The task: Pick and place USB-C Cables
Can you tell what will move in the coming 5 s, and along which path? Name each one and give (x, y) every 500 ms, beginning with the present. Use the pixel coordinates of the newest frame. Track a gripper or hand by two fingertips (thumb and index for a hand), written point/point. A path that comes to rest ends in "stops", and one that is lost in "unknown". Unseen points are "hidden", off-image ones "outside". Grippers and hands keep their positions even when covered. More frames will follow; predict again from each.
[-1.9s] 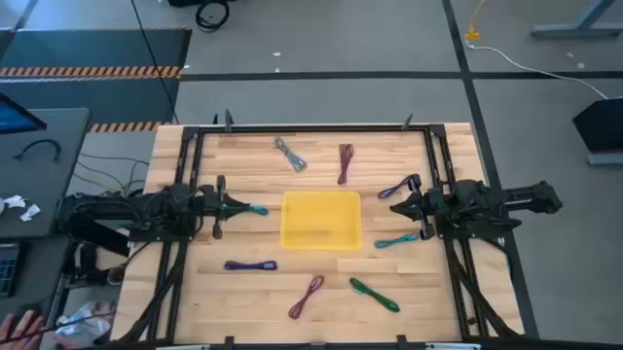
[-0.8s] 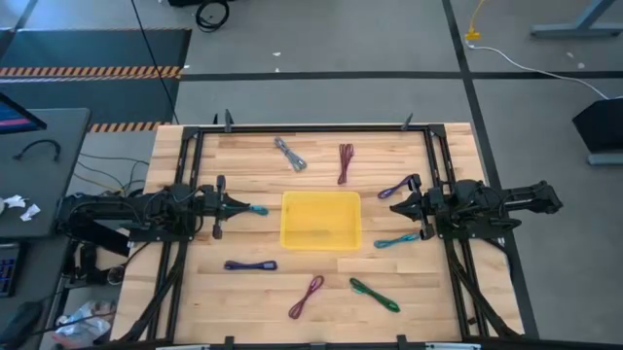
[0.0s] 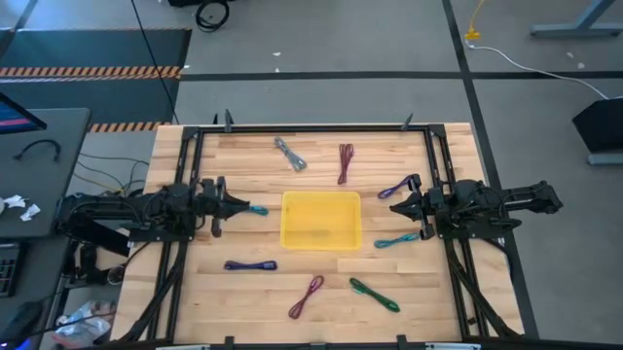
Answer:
human hand: outside outside outside outside outside outside (244, 347)/(253, 334) (247, 345)/(257, 331) (250, 344)/(263, 328) (254, 342)/(268, 323) (258, 338)/(272, 318)
robot's left gripper: (250, 204)/(250, 206) (247, 185)/(247, 186) (244, 177)/(244, 178) (259, 172)/(260, 173) (278, 154)/(281, 167) (283, 157)/(281, 168) (283, 149)/(280, 160) (282, 152)/(278, 162) (288, 151)/(284, 161) stops
robot's right gripper: (390, 209)/(390, 207) (390, 209)/(390, 207) (401, 190)/(401, 189) (421, 162)/(421, 161) (440, 154)/(437, 148) (462, 150)/(452, 137) (428, 158)/(416, 144) (411, 158)/(399, 143) (401, 160)/(390, 144) stops

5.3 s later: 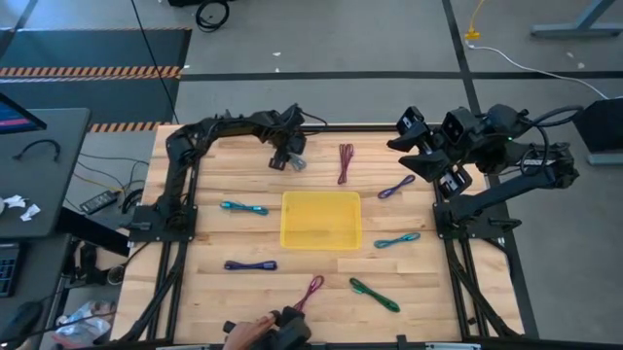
gray coiled cable: (291, 155) (289, 156) (287, 156) (306, 130) (301, 118) (308, 125) (318, 132) (323, 134) (344, 140) (341, 175) (324, 194)
human hand: (260, 335)/(274, 316) (258, 338)/(272, 320) (256, 345)/(268, 330) outside outside outside outside outside outside outside outside
robot's left gripper: (294, 149)/(290, 159) (291, 153)/(288, 162) (289, 157)/(289, 157) (312, 129)/(312, 129) (301, 112)/(301, 112) (305, 126)/(305, 126) (322, 133)/(322, 134) (325, 131)/(325, 132) (290, 154)/(290, 156) (264, 148)/(264, 148) (265, 151)/(265, 151)
robot's right gripper: (402, 158)/(392, 144) (404, 158)/(393, 143) (409, 155)/(398, 140) (390, 153)/(386, 141) (353, 133)/(359, 119) (329, 126)/(337, 105) (318, 137)/(323, 115) (323, 126)/(323, 125) (340, 136)/(340, 134) (342, 167)/(342, 166) (307, 191)/(307, 190)

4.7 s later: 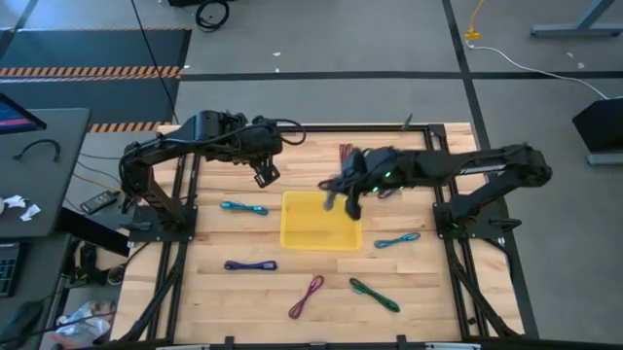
gray coiled cable: (335, 192) (316, 195) (316, 203) (316, 210) (319, 215) (329, 214) (341, 205) (338, 205) (333, 208) stops
robot's right gripper: (323, 188)/(323, 187) (311, 186)/(311, 185) (341, 187)/(341, 187) (316, 199)/(317, 199) (318, 202)/(319, 202) (319, 212)/(319, 212) (339, 194)/(339, 193) (332, 208)/(332, 207) (329, 214)/(328, 213) (325, 214)/(324, 210) (313, 202)/(312, 197)

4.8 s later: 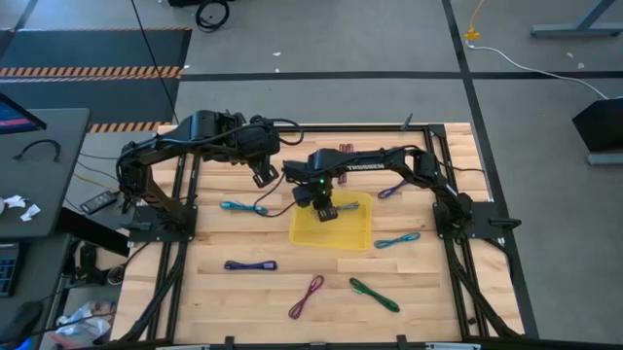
teal coiled cable: (244, 208) (244, 208) (244, 208) (244, 208) (244, 208) (244, 208) (244, 208) (244, 209) (243, 211) (271, 212) (316, 211)
robot's left gripper: (264, 150)/(265, 151) (266, 160)/(266, 161) (255, 173)/(255, 173) (242, 205)/(243, 208) (247, 204)/(246, 217) (245, 198)/(244, 212) (246, 198)/(244, 211) (247, 202)/(246, 214) (245, 211)/(245, 212) (276, 196)/(276, 197) (322, 206)/(322, 207)
robot's right gripper: (318, 210)/(317, 206) (324, 162)/(324, 157) (372, 109)/(373, 103) (406, 109)/(407, 103) (410, 120)/(408, 114) (413, 124)/(409, 118) (415, 123)/(410, 117) stops

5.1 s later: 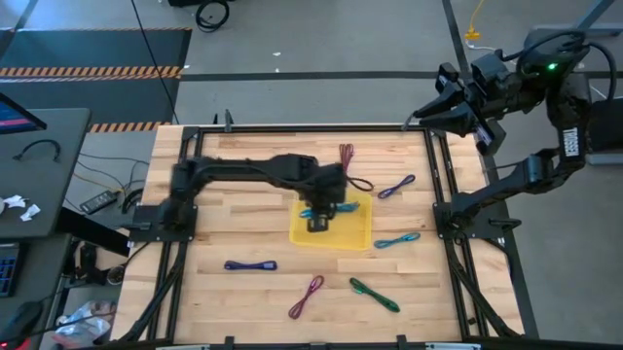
robot's left gripper: (329, 211)/(329, 212) (330, 224)/(330, 226) (333, 213)/(333, 214) (332, 215)/(331, 218) (332, 213)/(332, 220) (331, 182)/(332, 186) (286, 142)/(286, 142) (271, 129)/(272, 129) (270, 128)/(270, 128) (251, 120)/(251, 120) (249, 122)/(249, 122)
robot's right gripper: (422, 123)/(417, 116) (443, 121)/(438, 114) (453, 124)/(447, 116) (453, 125)/(447, 117) (453, 125)/(447, 117) (428, 141)/(427, 135) (419, 144)/(420, 139) (413, 160)/(415, 156) (406, 180)/(409, 176) (402, 207)/(404, 204) (409, 229)/(410, 225)

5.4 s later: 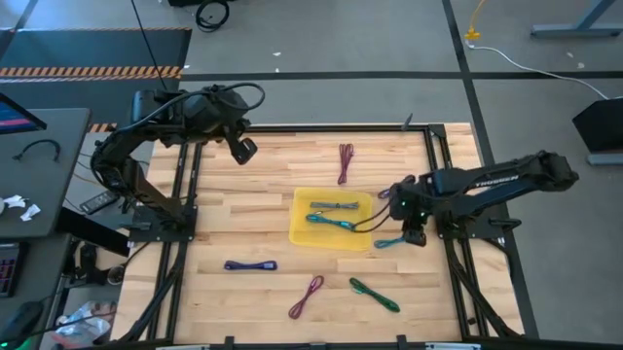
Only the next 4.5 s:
light teal coiled cable: (397, 240) (397, 240) (399, 246) (401, 252) (379, 222) (352, 186) (338, 203) (336, 202) (335, 206) (334, 209)
robot's right gripper: (403, 240)/(403, 233) (398, 245)/(397, 234) (394, 250)/(393, 240) (398, 252)/(398, 252) (360, 212)/(360, 211) (336, 183)/(337, 183) (335, 205)/(335, 205) (331, 203)/(331, 202) (329, 212)/(329, 211) (329, 210)/(329, 210)

